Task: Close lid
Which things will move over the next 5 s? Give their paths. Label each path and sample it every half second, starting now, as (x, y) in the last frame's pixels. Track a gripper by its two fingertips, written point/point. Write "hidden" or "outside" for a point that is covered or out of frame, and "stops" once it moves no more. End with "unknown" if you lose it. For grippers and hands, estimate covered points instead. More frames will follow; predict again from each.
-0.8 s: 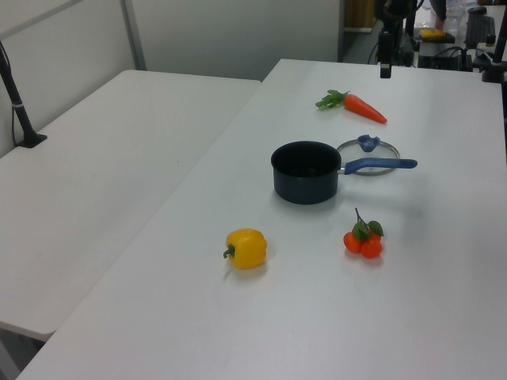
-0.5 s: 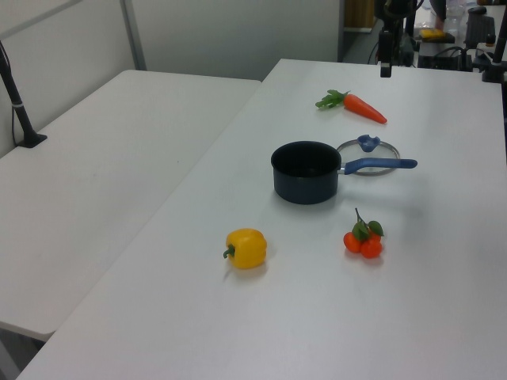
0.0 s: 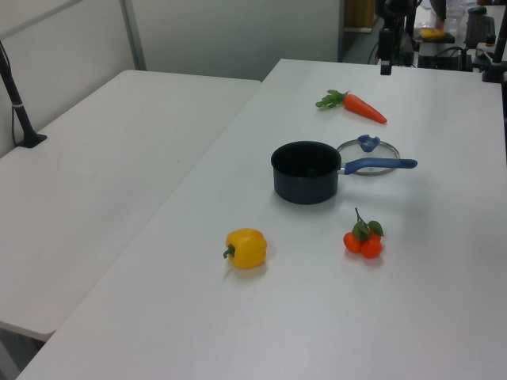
glass lid with blue knob: (368, 155) (368, 155) (368, 155) (368, 155) (368, 155) (368, 155) (370, 148) (354, 126) (334, 124) (317, 142) (309, 151)
gripper: (394, 58)/(386, 75) (394, 74)/(384, 90) (388, 103)/(381, 119) (373, 128)/(366, 144) (372, 133)/(366, 149) (372, 139)/(367, 150) (375, 134)/(368, 144) (367, 99)/(359, 108) (339, 101)/(331, 112) (322, 130)/(315, 142) (315, 134)/(308, 146)

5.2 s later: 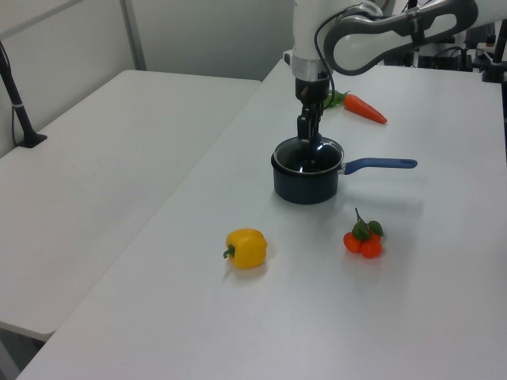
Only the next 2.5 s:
gripper: (314, 136)/(307, 148) (313, 137)/(307, 150) (313, 138)/(306, 150) (311, 138)/(304, 151) (311, 138)/(304, 151) (313, 117)/(301, 135)

